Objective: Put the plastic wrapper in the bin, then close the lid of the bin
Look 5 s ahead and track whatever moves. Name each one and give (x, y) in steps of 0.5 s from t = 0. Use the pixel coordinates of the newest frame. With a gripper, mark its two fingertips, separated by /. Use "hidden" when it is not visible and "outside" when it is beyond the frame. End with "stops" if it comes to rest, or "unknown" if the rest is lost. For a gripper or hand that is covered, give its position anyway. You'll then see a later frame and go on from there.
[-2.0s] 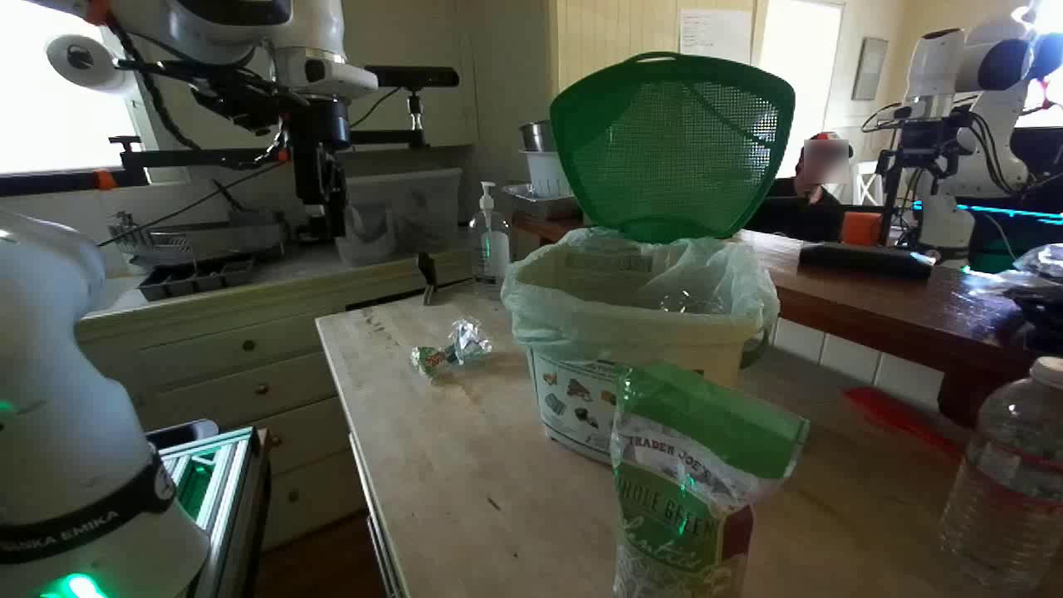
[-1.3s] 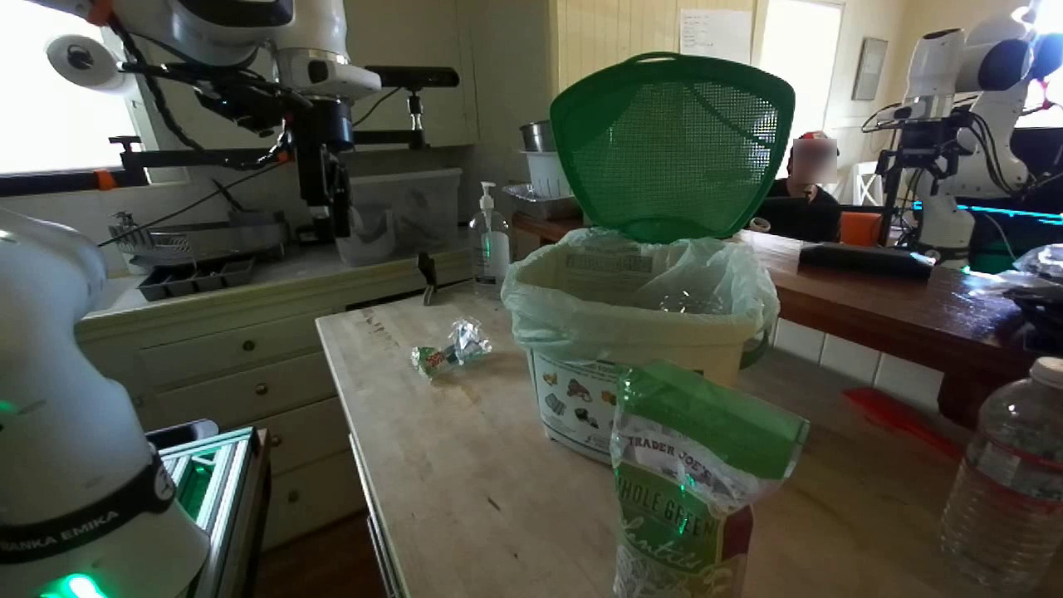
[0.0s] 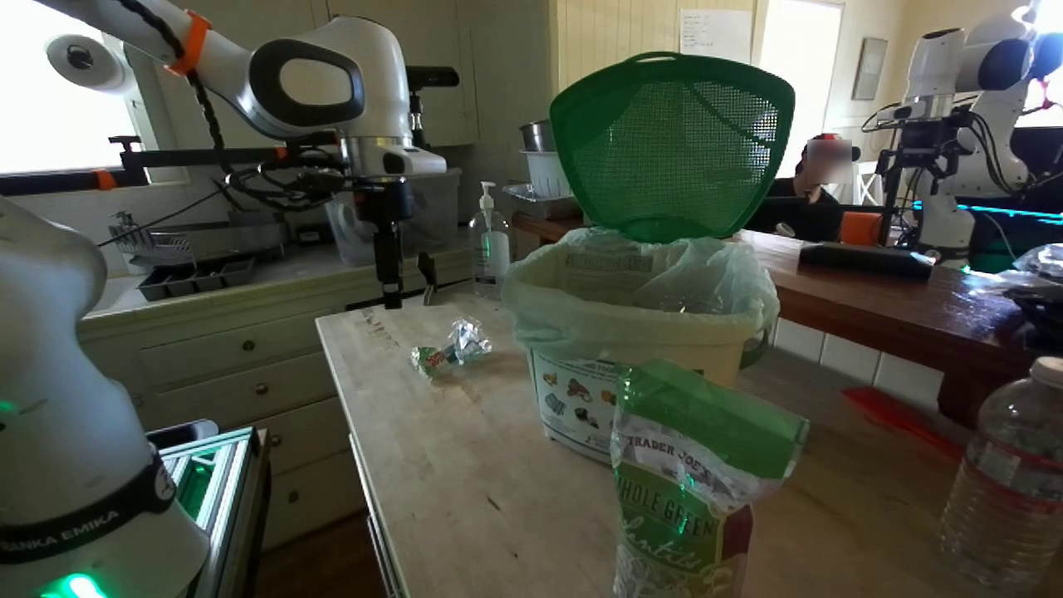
gripper: (395, 308)/(397, 291) (396, 312)/(398, 294) (395, 312)/(397, 295) (394, 319)/(397, 298) (411, 331)/(414, 307) (418, 341)/(421, 316) (419, 351)/(422, 326) (428, 359)/(428, 335) (449, 364)/(441, 341) (450, 364)/(445, 353) (449, 359)/(449, 358)

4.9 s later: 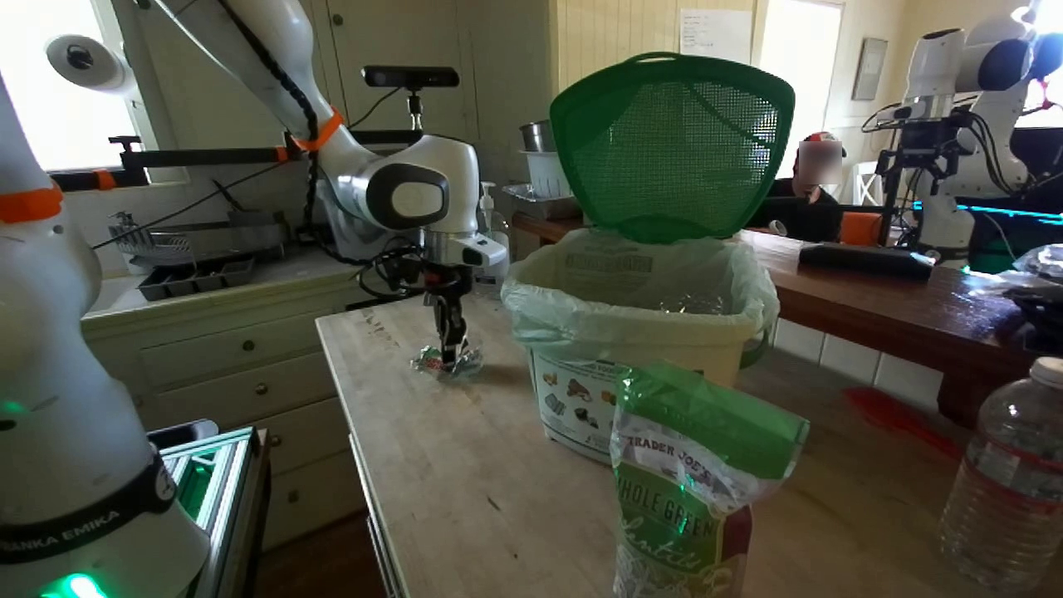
crumpled plastic wrapper: (447, 359) (455, 346) (450, 301) (453, 246) (479, 228) (507, 212) (535, 196) (570, 207) (601, 223) hidden hidden
gripper: (449, 359)/(449, 359) (452, 341)/(452, 341) (447, 299)/(447, 299) (451, 243)/(450, 243) (463, 189)/(463, 189) (493, 177)/(493, 177) (536, 185)/(536, 185) (574, 201)/(574, 200) (599, 220)/(597, 212) (603, 225)/(596, 199) (594, 223)/(584, 194)

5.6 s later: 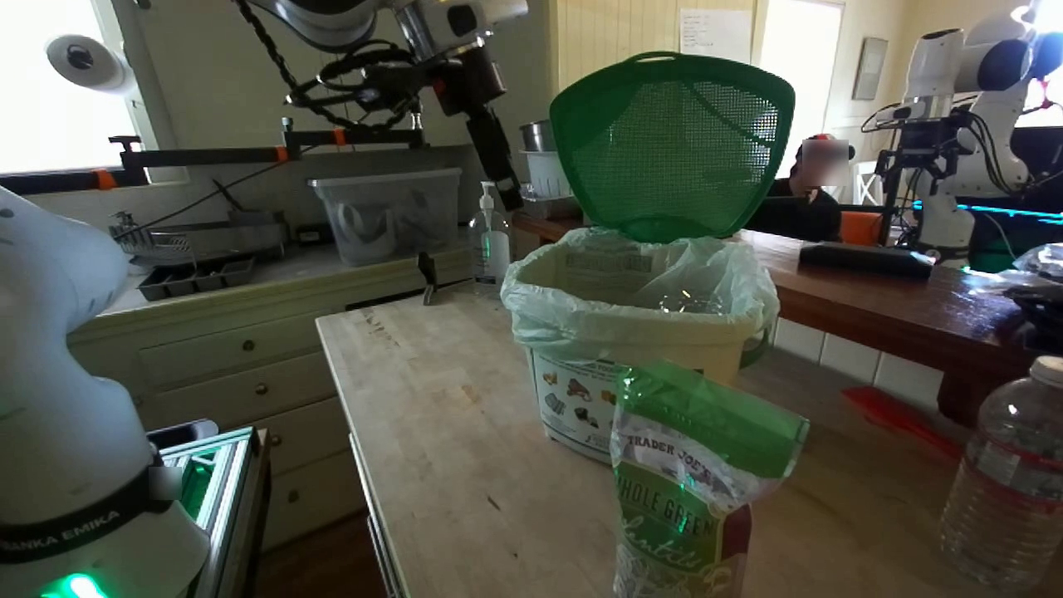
green mesh bin lid: (671, 146) (671, 146) (671, 146) (671, 146) (671, 146) (671, 146) (671, 146) (668, 148) (654, 151) (648, 151) (653, 217)
cream bin with plastic liner: (638, 346) (638, 346) (638, 346) (638, 346) (638, 346) (638, 346) (638, 346) (636, 347) (633, 354) (633, 360) (639, 367)
gripper: (515, 208)/(513, 192) (494, 158)/(488, 152) (510, 126)/(506, 129) (540, 100)/(536, 110) (569, 92)/(560, 101) (593, 88)/(582, 96) (587, 96)/(582, 103) (570, 96)/(575, 105) (534, 92)/(556, 108) (519, 90)/(549, 108) (526, 88)/(559, 106)

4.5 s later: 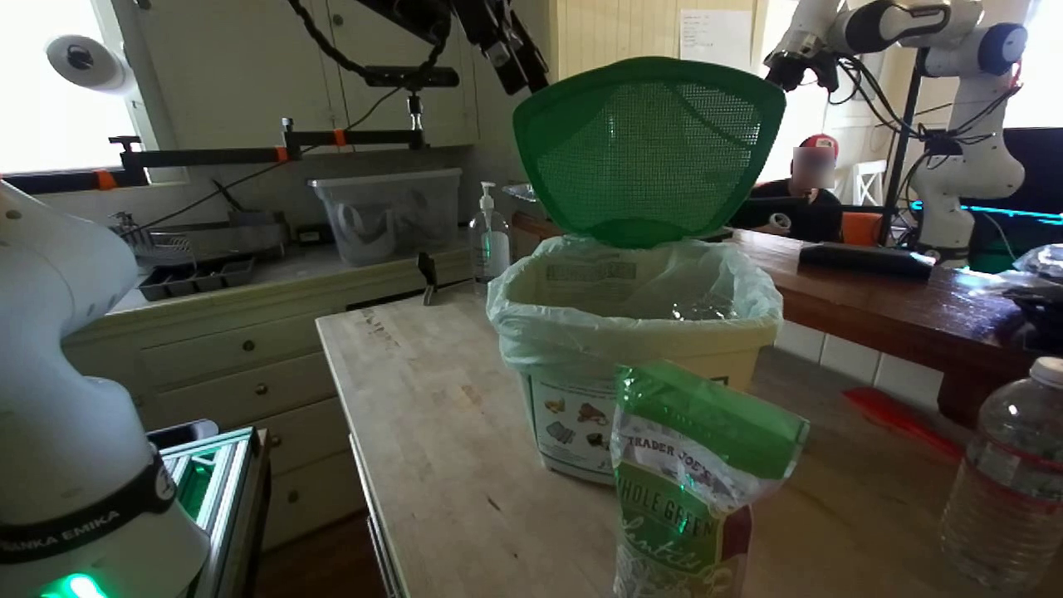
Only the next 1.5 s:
green mesh bin lid: (648, 151) (653, 222) (659, 293) (659, 302)
gripper: (519, 90)/(549, 108) (526, 88)/(560, 106) (524, 116)/(562, 130) (515, 134)/(543, 139)

